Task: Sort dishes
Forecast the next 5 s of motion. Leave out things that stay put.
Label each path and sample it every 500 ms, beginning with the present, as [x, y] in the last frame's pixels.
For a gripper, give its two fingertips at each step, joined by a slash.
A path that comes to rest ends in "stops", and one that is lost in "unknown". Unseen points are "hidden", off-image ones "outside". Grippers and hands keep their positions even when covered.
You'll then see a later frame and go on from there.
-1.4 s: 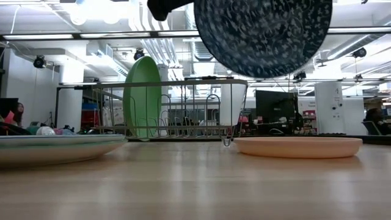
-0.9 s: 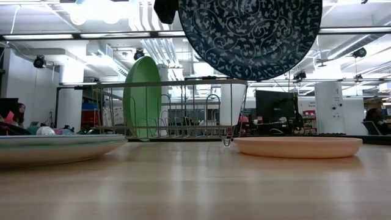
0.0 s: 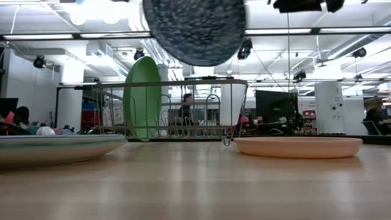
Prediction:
dark blue patterned plate: [194, 13] [181, 33] [168, 53] [162, 72] [163, 82] [165, 85] [164, 87] [164, 91] [164, 99] [164, 102] [163, 105]
left gripper: outside outside [155, 46]/[159, 46] [156, 57]/[159, 57] [159, 68]/[163, 67] [161, 71]/[165, 71] [161, 72]/[165, 72] [160, 77]/[164, 77] [159, 80]/[165, 80] [157, 77]/[168, 76] [157, 71]/[170, 71]
right gripper: [274, 6]/[280, 11] [273, 21]/[279, 26] [272, 36]/[279, 41] [271, 44]/[277, 49] [271, 49]/[277, 53] [271, 51]/[278, 55] [271, 52]/[278, 55] [271, 52]/[279, 56] [271, 52]/[277, 56] [270, 53]/[275, 56] [265, 58]/[268, 62]

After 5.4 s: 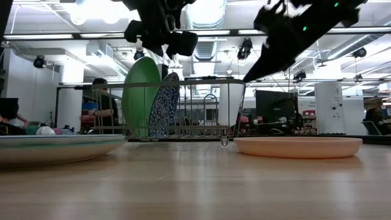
colourful floral plate: [46, 140] [46, 140] [46, 140] [46, 140] [46, 140] [57, 140] [70, 140] [82, 140] [94, 138] [106, 137] [114, 135]
white plate with teal circles: [46, 152] [46, 152] [46, 152] [46, 152] [46, 152] [56, 152] [67, 152] [78, 152] [86, 153] [94, 154] [99, 154]
left gripper: [161, 57]/[172, 59] [164, 43]/[174, 46] [147, 36]/[153, 37] [113, 38]/[111, 35] [59, 93]/[54, 92] [62, 112]/[57, 112] [74, 125]/[69, 125] [86, 136]/[81, 136] [93, 118]/[89, 119] [101, 99]/[96, 101] [104, 102]/[99, 104]
right gripper: [243, 80]/[246, 82] [241, 93]/[243, 96] [250, 96]/[253, 99] [267, 97]/[271, 101] [243, 44]/[247, 47] [214, 62]/[221, 67] [186, 92]/[196, 99] [160, 121]/[172, 128] [160, 123]/[171, 129] stops

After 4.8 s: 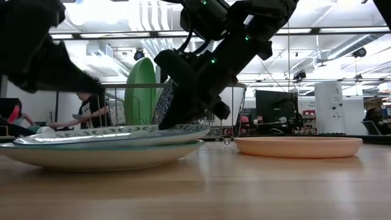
colourful floral plate: [112, 136] [117, 134] [122, 131] [131, 131] [138, 131] [138, 131] [134, 125] [134, 110] [149, 85] [150, 77] [141, 73]
white plate with teal circles: [98, 154] [100, 154] [103, 154] [109, 154] [115, 154] [115, 154] [115, 154] [118, 153] [124, 152] stops
left gripper: [104, 90]/[100, 92] [103, 115]/[98, 117] [101, 140]/[97, 141] [110, 138]/[105, 139] [116, 136]/[111, 137] [116, 136]/[112, 137] [117, 134]/[113, 139] [126, 104]/[121, 106] outside [100, 32]/[97, 32] [111, 73]/[104, 70]
right gripper: [159, 128]/[169, 130] [159, 124]/[167, 127] [158, 120]/[166, 125] [190, 107]/[196, 111] [217, 95]/[224, 101] [204, 106]/[216, 119] [184, 111]/[194, 120] [178, 94]/[185, 98] [185, 61]/[190, 64] [187, 55]/[192, 57] [182, 50]/[188, 52]

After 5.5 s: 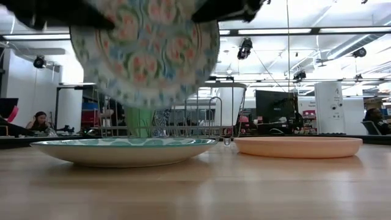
dark blue patterned plate: [164, 107] [164, 107] [164, 107] [164, 107] [164, 107] [164, 107] [163, 107] [161, 107] [160, 106] [157, 106] [153, 106]
colourful floral plate: [145, 36] [166, 0] [180, 24] [192, 49] [199, 74] [185, 86] [181, 87] [177, 98] [174, 105] [171, 106] [167, 108]
left gripper: [114, 26]/[111, 26] outside outside [179, 38]/[175, 37] [189, 61]/[186, 59] [179, 72]/[175, 70] [175, 75]/[172, 73] [171, 79]/[174, 78] [170, 77]/[179, 80] [175, 60]/[188, 63] [152, 42]/[157, 40]
right gripper: [192, 18]/[198, 21] [248, 1]/[250, 12] [260, 30]/[264, 39] [269, 49]/[274, 56] [271, 51]/[277, 59] [272, 53]/[278, 60] [272, 53]/[278, 60] [272, 53]/[278, 60] [272, 53]/[278, 61] [271, 62]/[276, 68] [262, 64]/[265, 70]

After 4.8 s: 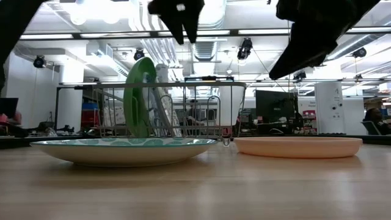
white plate with teal circles: [124, 152] [124, 152] [124, 152] [134, 151] [140, 150] [139, 149] [134, 143] [129, 134] [125, 106] [120, 68] [116, 61]
left gripper: [181, 45]/[193, 43] [107, 39]/[104, 35] [77, 139]/[71, 138] [92, 144]/[86, 143] [104, 146]/[99, 147] [114, 146]/[108, 147] [120, 122]/[112, 126] [117, 65]/[105, 72] [115, 31]/[100, 39] outside [69, 28]/[62, 33]
right gripper: [269, 75]/[273, 79] [252, 47]/[253, 57] [228, 99]/[237, 114] [208, 126]/[221, 135] [191, 142]/[206, 149] [185, 140]/[197, 147] [185, 130]/[194, 137] [180, 111]/[188, 117] [178, 75]/[185, 80] [182, 37]/[188, 42] [183, 35]/[189, 39]

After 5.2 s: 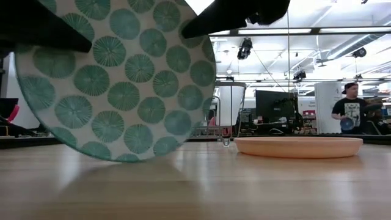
white plate with teal circles: [115, 62] [133, 21] [159, 14] [174, 19] [175, 47] [176, 72] [175, 90] [175, 98] [176, 105] stops
left gripper: [91, 47]/[84, 45] outside outside outside [169, 25]/[172, 25] [170, 50]/[174, 50] [169, 66]/[173, 66] [165, 75]/[170, 74] [164, 82]/[177, 76] [211, 52]/[222, 47] [231, 72]/[244, 68]
right gripper: [182, 34]/[188, 38] [214, 3]/[225, 10] [254, 39]/[261, 46] [278, 59]/[282, 67] [276, 59]/[280, 67] [277, 59]/[280, 67] [277, 59]/[280, 67] [277, 60]/[281, 68] [278, 61]/[282, 69] [308, 91]/[312, 95] [311, 123]/[319, 126]

